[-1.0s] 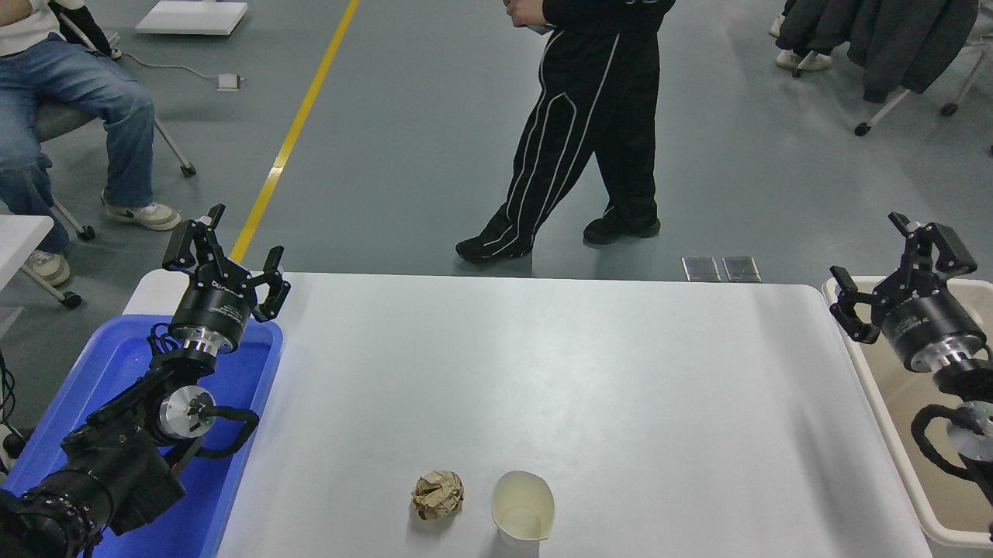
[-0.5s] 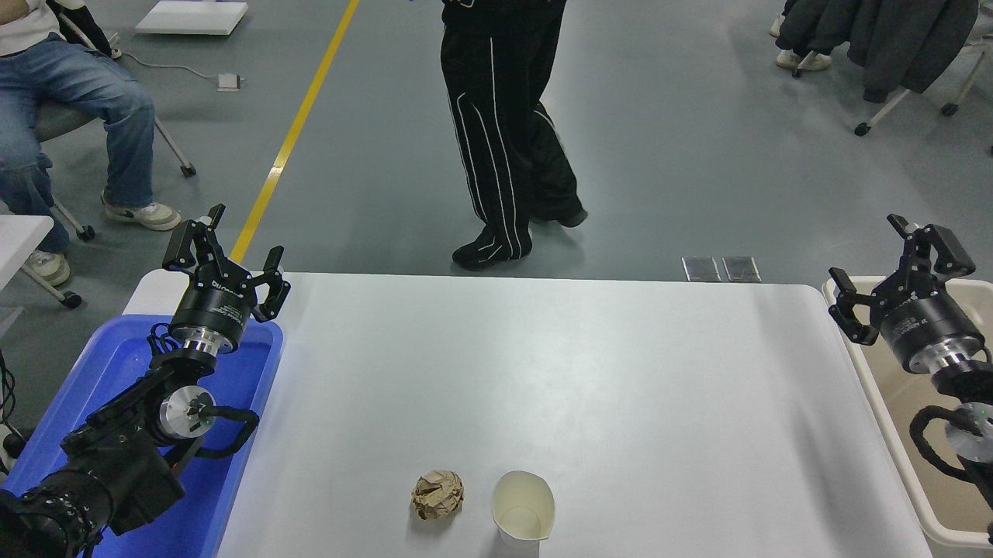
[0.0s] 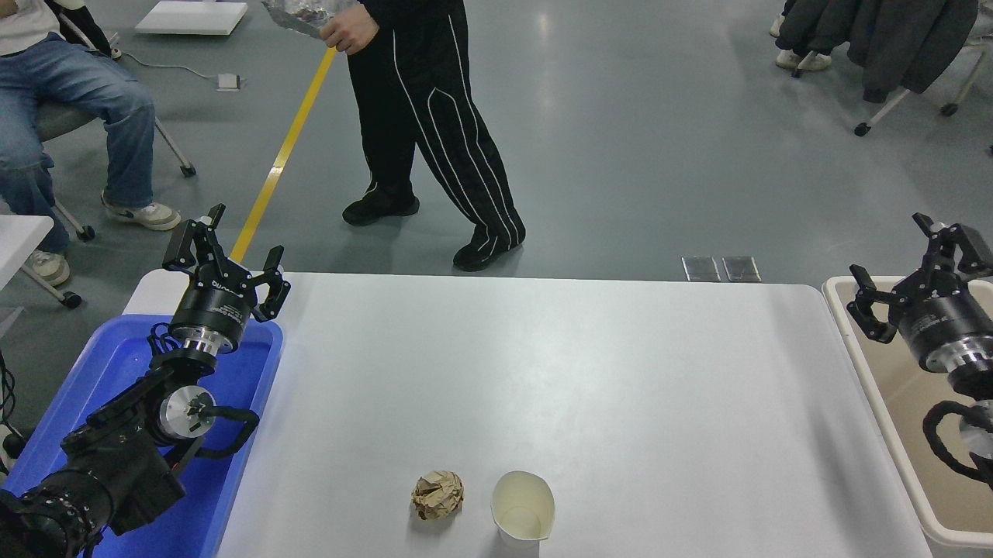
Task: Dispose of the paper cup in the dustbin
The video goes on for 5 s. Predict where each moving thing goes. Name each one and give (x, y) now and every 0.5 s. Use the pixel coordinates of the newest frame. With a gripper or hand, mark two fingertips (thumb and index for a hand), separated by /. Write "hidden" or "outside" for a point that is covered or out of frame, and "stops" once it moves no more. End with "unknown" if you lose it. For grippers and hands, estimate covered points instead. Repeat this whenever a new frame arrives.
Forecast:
white paper cup: (523, 512) (523, 512) (523, 512) (523, 512) (523, 512) (523, 512) (524, 510) (528, 502) (536, 486) (523, 417) (529, 283)
silver foil tray: (307, 11) (285, 12) (256, 10) (257, 29) (238, 36) (225, 38) (225, 42) (228, 44) (227, 46) (228, 39) (229, 37)
right gripper: (852, 267)/(915, 215) (835, 266)/(884, 212) (781, 242)/(800, 181) (640, 244)/(642, 230) (555, 383)/(552, 375) (535, 487)/(527, 474) (534, 514)/(522, 501) (545, 495)/(529, 482) (558, 488)/(541, 471) (552, 416)/(532, 406) (564, 288)/(556, 274)
standing person's left hand (as seen in image): outside (245, 5)/(241, 14) outside (236, 8)/(227, 16) (220, 22)/(209, 23) (220, 25)/(205, 24) (229, 31)/(210, 28) (236, 36)/(215, 33) (229, 36)/(213, 34) (223, 26)/(205, 25) (219, 23)/(202, 25)
standing person's right hand (as seen in image): (324, 29)/(327, 42) (320, 19)/(322, 35) (278, 24)/(278, 42) (275, 46)/(274, 67) (258, 51)/(261, 65) (247, 51)/(250, 68) stops
seated person's left hand (as seen in image): outside outside outside (71, 60)/(81, 76) (37, 69)/(45, 81) (34, 96)/(38, 106) (39, 114)/(44, 124) (36, 114)/(41, 124) (30, 98)/(36, 109) (27, 100)/(32, 110) outside
seated person's right hand (as seen in image): outside outside (3, 34)/(6, 48) (51, 41)/(54, 53) (44, 61)/(50, 76) (41, 93)/(48, 109) (45, 111)/(52, 127) (43, 115)/(51, 132) outside outside outside

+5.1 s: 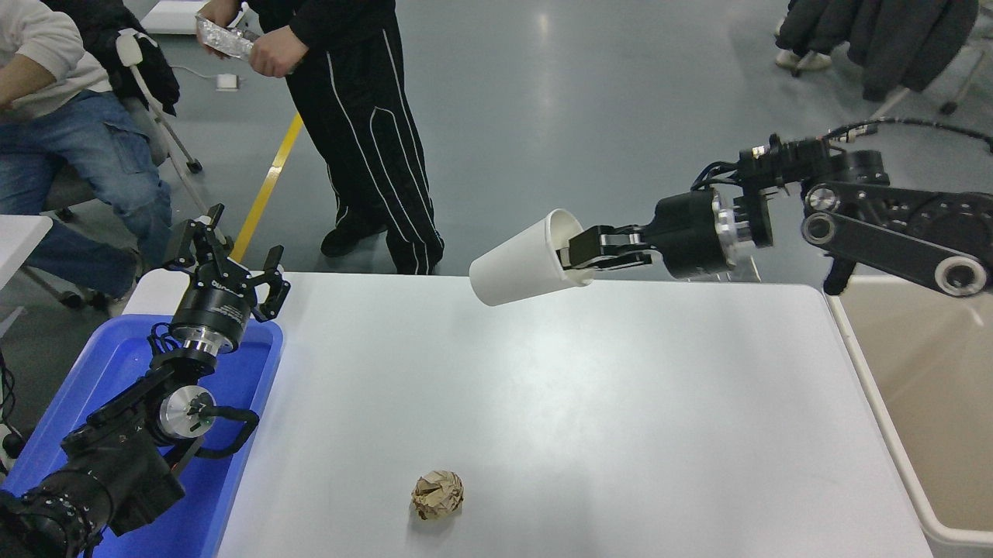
white paper cup: (531, 260) (667, 116) (901, 127) hidden hidden (954, 401) (940, 405) hidden hidden hidden hidden
silver foil tray: (230, 37) (251, 45) (251, 45) (260, 44) (309, 46) (419, 53) (537, 55) (648, 77) (735, 135) (815, 191) (827, 169)
right gripper: (566, 267)/(560, 253) (714, 144)/(704, 122) (913, 158)/(902, 142) outside outside (942, 397)/(956, 392) (939, 397)/(954, 391) outside outside (869, 148)/(944, 87) (822, 219)/(905, 178)
standing person's left hand (as seen in image): (219, 23)/(202, 25) (223, 26)/(220, 54) (222, 26)/(217, 51) (235, 26)/(235, 57) (282, 34)/(284, 63) (387, 59)/(385, 73) (504, 66)/(503, 80) (617, 94)/(612, 108) (699, 133)/(692, 150) (783, 159)/(771, 168) (816, 132)/(802, 126)
standing person's right hand (as seen in image): (250, 53)/(253, 70) (259, 53)/(264, 68) (262, 51)/(267, 67) (277, 50)/(283, 66) (340, 44)/(344, 62) (453, 34)/(458, 54) (568, 32)/(573, 53) (678, 46)/(687, 69) (798, 105)/(797, 117) (919, 180)/(906, 192) outside
seated person's right hand (as seen in image): outside (43, 84)/(43, 102) (37, 78)/(37, 95) (67, 74)/(75, 88) (71, 76)/(84, 87) outside outside outside outside (5, 44)/(4, 59) (6, 42)/(5, 57)

